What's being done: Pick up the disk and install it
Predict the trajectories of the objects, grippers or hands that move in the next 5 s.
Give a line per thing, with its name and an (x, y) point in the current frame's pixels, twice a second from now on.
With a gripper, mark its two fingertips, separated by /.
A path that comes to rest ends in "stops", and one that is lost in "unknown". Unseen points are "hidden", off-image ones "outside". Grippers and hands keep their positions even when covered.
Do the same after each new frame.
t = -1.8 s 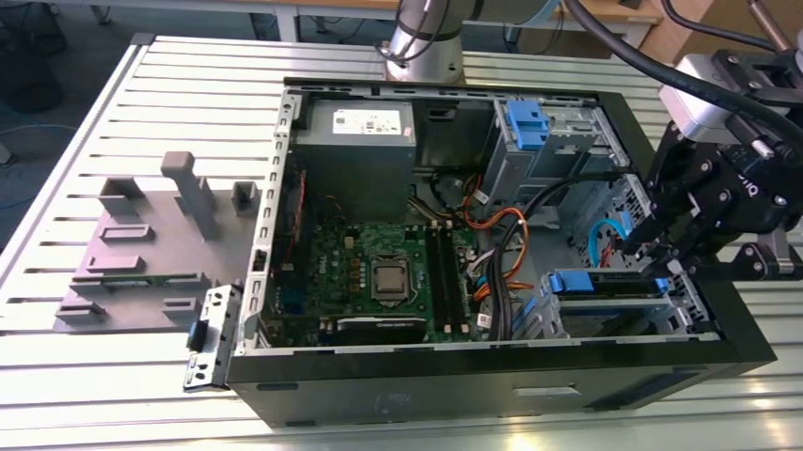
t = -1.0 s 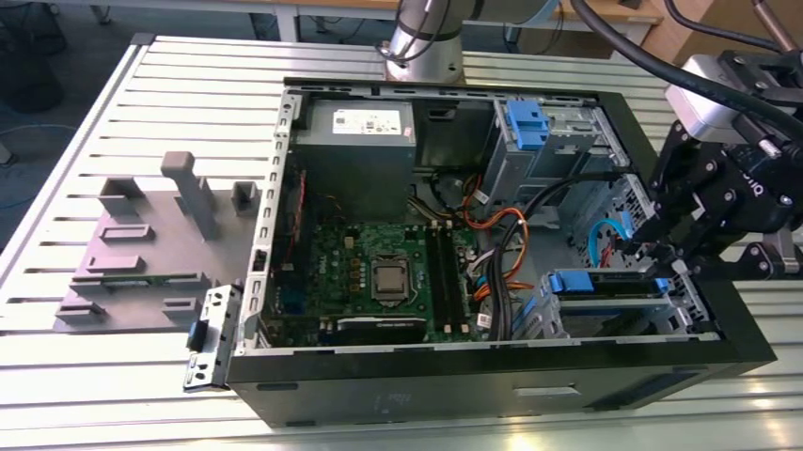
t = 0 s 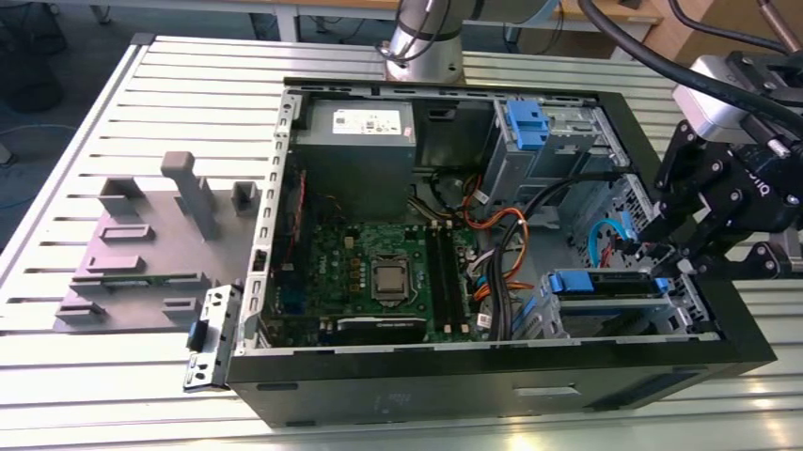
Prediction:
gripper: (662, 238)/(677, 269) (664, 238)/(679, 269) (666, 238)/(682, 269) (668, 237)/(684, 268) (671, 237)/(687, 267) (673, 236)/(689, 267) stops

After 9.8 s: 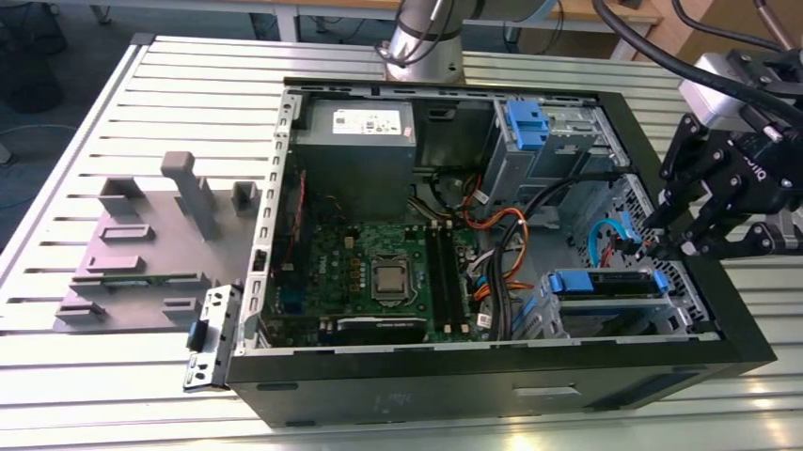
gripper: (666, 225)/(681, 253) (667, 227)/(682, 255) (666, 230)/(681, 258) (665, 231)/(680, 259) (665, 232)/(679, 260) (664, 233)/(679, 260) (665, 236)/(677, 258) (669, 243)/(672, 250) (669, 244)/(672, 250) (667, 245)/(670, 251) (662, 248)/(665, 254)

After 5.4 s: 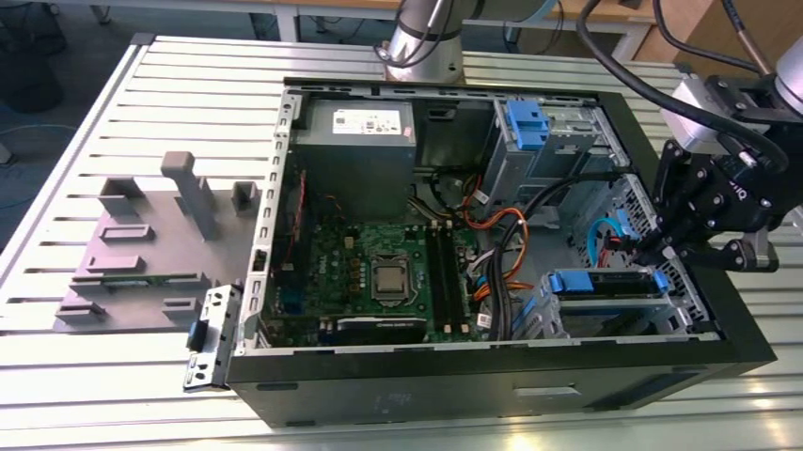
black power cable connector: (636, 253) (634, 257) (632, 260) (629, 264) (627, 268) stops
gripper: (660, 253)/(664, 259) (660, 260)/(663, 266) (657, 262)/(660, 269) (654, 264)/(657, 270) (652, 266)/(655, 273) (650, 268)/(654, 275) stops

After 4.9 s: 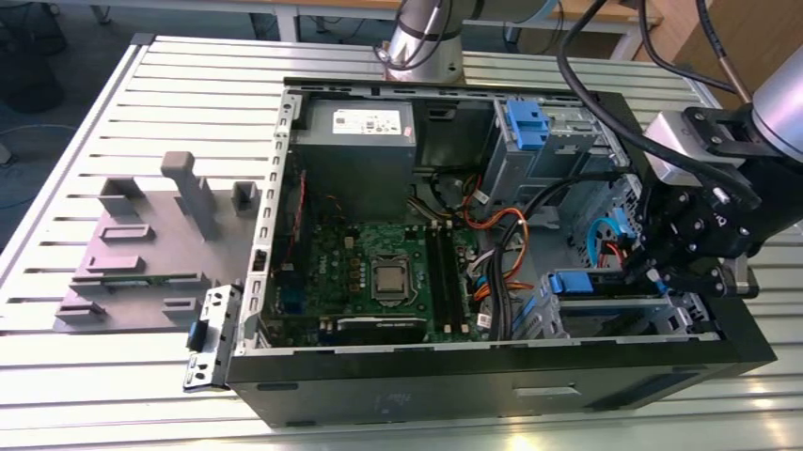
gripper: (647, 271)/(650, 279) (646, 268)/(652, 282) (648, 266)/(654, 279) (653, 260)/(660, 274) (654, 260)/(660, 273) (657, 266)/(658, 267) (659, 265)/(660, 266) (662, 264)/(663, 265) (667, 261)/(668, 262) (672, 256)/(672, 257) (674, 255)/(674, 255)

